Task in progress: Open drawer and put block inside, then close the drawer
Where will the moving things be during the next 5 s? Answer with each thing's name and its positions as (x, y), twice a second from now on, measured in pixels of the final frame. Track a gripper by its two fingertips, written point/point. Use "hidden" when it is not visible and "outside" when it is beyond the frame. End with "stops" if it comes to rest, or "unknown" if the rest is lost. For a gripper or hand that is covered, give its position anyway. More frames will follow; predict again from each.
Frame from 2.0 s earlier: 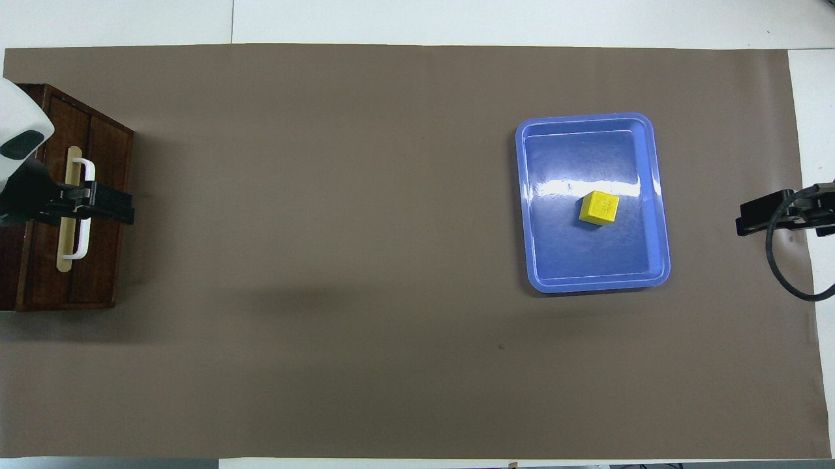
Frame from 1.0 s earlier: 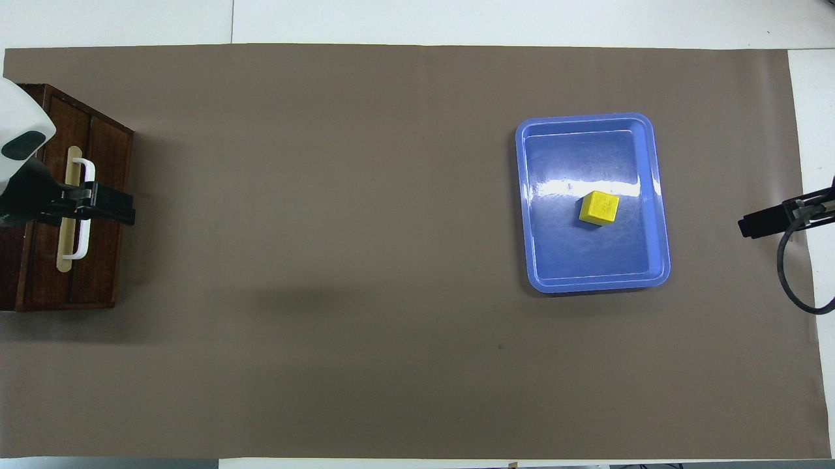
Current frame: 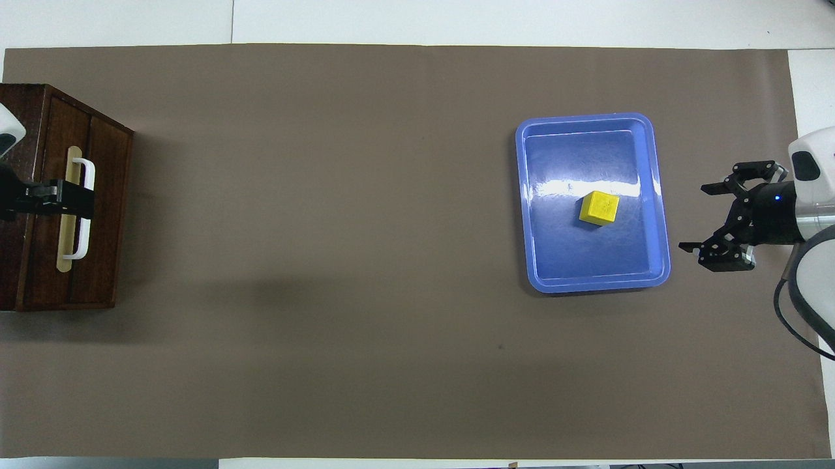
yellow block: (599, 208) (599, 208) (599, 208) (599, 208) (599, 208) (599, 208) (598, 203) (582, 194) (520, 206) (470, 221) (422, 237)
wooden drawer with white handle: (47, 202) (47, 202) (47, 202) (47, 202) (47, 202) (50, 202) (68, 202) (89, 201) stops
robot's left gripper: (85, 209)/(12, 211) (110, 208)/(39, 201) (146, 202)/(81, 197) (131, 197)/(67, 190) (138, 199)/(77, 193) (132, 199)/(71, 194) (181, 198)/(125, 193) (214, 194)/(159, 189) (207, 192)/(149, 187) (209, 173)/(148, 194) (214, 155)/(190, 211)
robot's right gripper: (702, 191)/(682, 244) (660, 182)/(647, 231) (634, 184)/(619, 230) (617, 191)/(603, 234) (612, 186)/(599, 230) (607, 183)/(595, 226) (600, 190)/(592, 216) (587, 176)/(580, 203) (520, 188)/(517, 219) (451, 199)/(449, 233) (395, 225)/(395, 262)

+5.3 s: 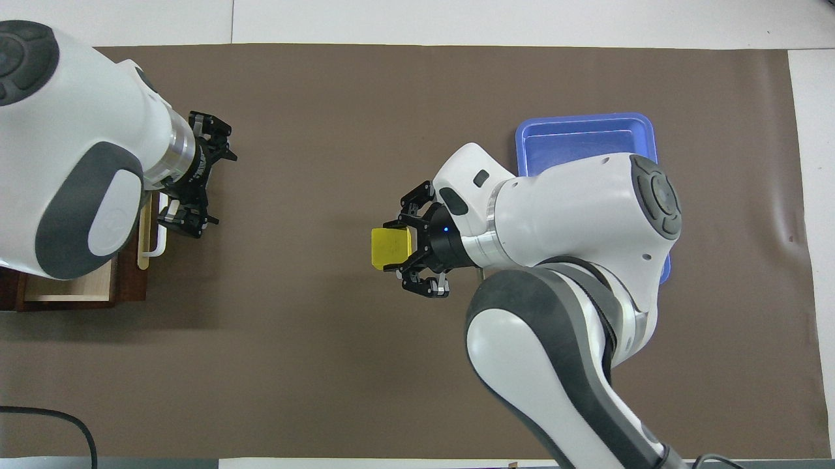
yellow block: (390, 248) (369, 250) (360, 233) (353, 225) (349, 227) (350, 224) (351, 221) (347, 220) (322, 215) (203, 193) (93, 183)
robot's left gripper: (264, 175)/(253, 233) (273, 188)/(266, 246) (273, 186)/(267, 244) (297, 182)/(294, 240) (331, 187)/(327, 246) (343, 204)/(340, 245) (343, 209)/(341, 243) (342, 211)/(339, 245) (331, 204)/(329, 238) (229, 183)/(227, 218) (76, 164)/(76, 202)
robot's right gripper: (372, 235)/(372, 273) (369, 233)/(369, 271) (359, 216)/(358, 253) (351, 206)/(349, 243) (348, 209)/(347, 246) (351, 204)/(350, 241) (351, 204)/(349, 241) (350, 205)/(348, 242) (352, 192)/(344, 255) (359, 199)/(352, 263) (451, 176)/(439, 241)

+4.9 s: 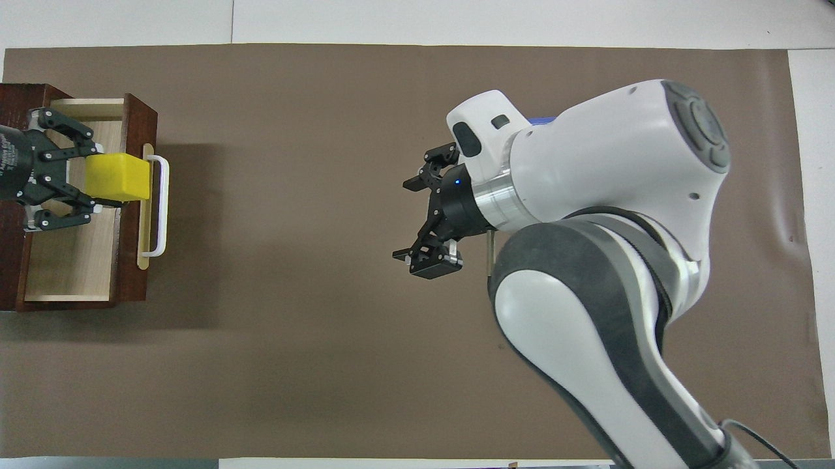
yellow block: (117, 177) (39, 199) (81, 208) (94, 207) (94, 207) hidden hidden hidden hidden hidden hidden
wooden drawer with white handle: (93, 201) (93, 201) (93, 201) (93, 201) (93, 201) (80, 203) (58, 202) (48, 202) stops
robot's left gripper: (111, 163)/(111, 200) (37, 181)/(32, 215) (78, 192)/(73, 223) (75, 181)/(67, 233) (124, 153)/(110, 212) (129, 179)/(122, 232) (62, 178)/(62, 232) (48, 179)/(39, 234) (86, 202)/(26, 243) (104, 206)/(35, 224) (122, 223)/(50, 230)
robot's right gripper: (413, 187)/(403, 251) (551, 167)/(529, 230) (663, 160)/(631, 218) (752, 177)/(704, 218) (819, 216)/(753, 238) outside/(774, 239) outside/(786, 233) outside/(778, 215) stops

